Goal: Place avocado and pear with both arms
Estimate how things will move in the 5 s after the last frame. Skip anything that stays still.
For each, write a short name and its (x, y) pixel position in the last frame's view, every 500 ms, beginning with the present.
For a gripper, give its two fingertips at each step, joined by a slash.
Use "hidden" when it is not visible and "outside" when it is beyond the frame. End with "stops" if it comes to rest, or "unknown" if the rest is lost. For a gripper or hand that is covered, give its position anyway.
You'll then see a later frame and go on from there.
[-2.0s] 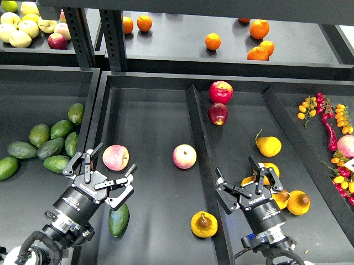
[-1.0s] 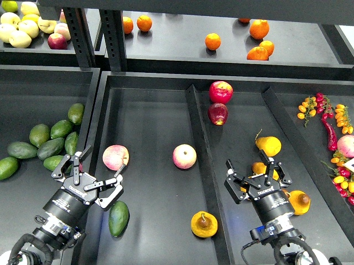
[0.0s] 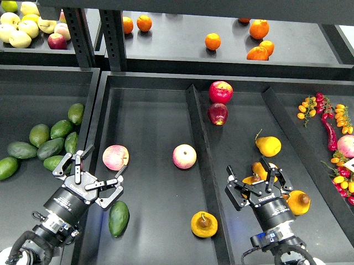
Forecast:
robot's left gripper: (102, 147)/(130, 168) (123, 154)/(132, 188) (139, 176)/(119, 201) (147, 197)/(116, 198) (156, 219)/(125, 211) (142, 210)/(113, 202) (135, 206)/(105, 202) (125, 209)/(96, 207) (119, 210)/(90, 210) (115, 211)/(86, 211) (117, 211)/(88, 211)
robot's right gripper: (258, 164)/(229, 172) (256, 163)/(227, 170) (255, 152)/(227, 159) (258, 140)/(229, 147) (257, 136)/(228, 143) (257, 136)/(229, 143) (257, 137)/(228, 144) (256, 138)/(227, 145) stops

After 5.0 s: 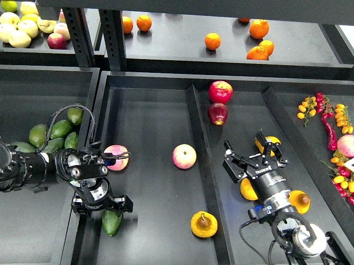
green avocado: (112, 219) (113, 218) (112, 218) (112, 218) (110, 219) (117, 218) (151, 158) (112, 156) (66, 160) (50, 171) (49, 179)
robot's left gripper: (117, 211)/(88, 211) (120, 205)/(92, 205) (120, 208)/(92, 208) (118, 211)/(95, 211) (113, 219)/(105, 220) (123, 207)/(121, 208) (149, 162)/(146, 162) (112, 134)/(109, 135) (61, 147)/(57, 148) (53, 170)/(49, 172) (56, 172)/(42, 179)
robot's right gripper: (254, 140)/(225, 148) (251, 141)/(223, 149) (250, 141)/(222, 149) (249, 142)/(221, 150) (249, 143)/(221, 151) (248, 143)/(220, 151) (258, 130)/(229, 136) (282, 95)/(253, 95) (284, 92)/(254, 92) (282, 95)/(253, 96) (282, 100)/(253, 100)

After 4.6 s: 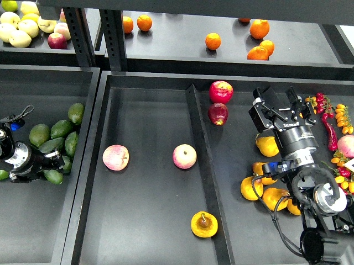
green avocado: (49, 173) (49, 180) (48, 189) (31, 198) (20, 203) stops
robot's left gripper: (52, 171)/(48, 173) (56, 171)/(39, 179) (62, 170)/(39, 181) (90, 127)/(75, 151) (115, 112)/(126, 142) (113, 124)/(134, 151) (90, 124)/(118, 145) (85, 123)/(113, 142) stops
robot's right gripper: (282, 96)/(253, 96) (281, 101)/(253, 101) (281, 102)/(252, 102) (268, 109)/(240, 112) (258, 105)/(229, 117) (259, 117)/(239, 145) (242, 158)/(241, 191) (229, 201)/(237, 233) (215, 204)/(220, 233) (206, 207)/(211, 232) (205, 214)/(207, 231)

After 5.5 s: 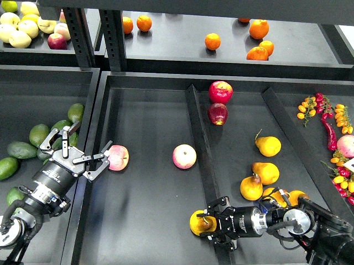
yellow pear: (203, 223) (204, 204) (216, 176) (259, 180) (275, 222) (274, 226) (278, 223) stops
robot's left gripper: (84, 124)/(113, 144) (84, 125)/(112, 144) (84, 129)/(112, 148) (85, 129)/(113, 148) (85, 130)/(113, 149) (85, 130)/(113, 149) (87, 130)/(115, 150) (88, 131)/(116, 151) (89, 133)/(117, 153) (90, 136)/(117, 155) (92, 142)/(119, 162)
robot's right gripper: (206, 219)/(207, 226) (202, 207)/(203, 212) (227, 156)/(226, 161) (271, 192)/(271, 198) (277, 219)/(277, 226) (276, 217)/(276, 234) (279, 209)/(279, 238) (299, 178)/(296, 209) (282, 105)/(263, 133) (248, 99)/(225, 121) (222, 108)/(198, 128)

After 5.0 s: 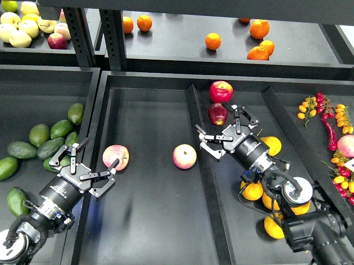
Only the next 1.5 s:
robot's left gripper: (92, 142)/(119, 162) (82, 147)/(110, 163) (72, 117)/(103, 129) (67, 111)/(98, 120)
robot's right gripper: (222, 107)/(198, 127) (245, 131)/(217, 143) (253, 119)/(224, 126) (242, 127)/(214, 135)

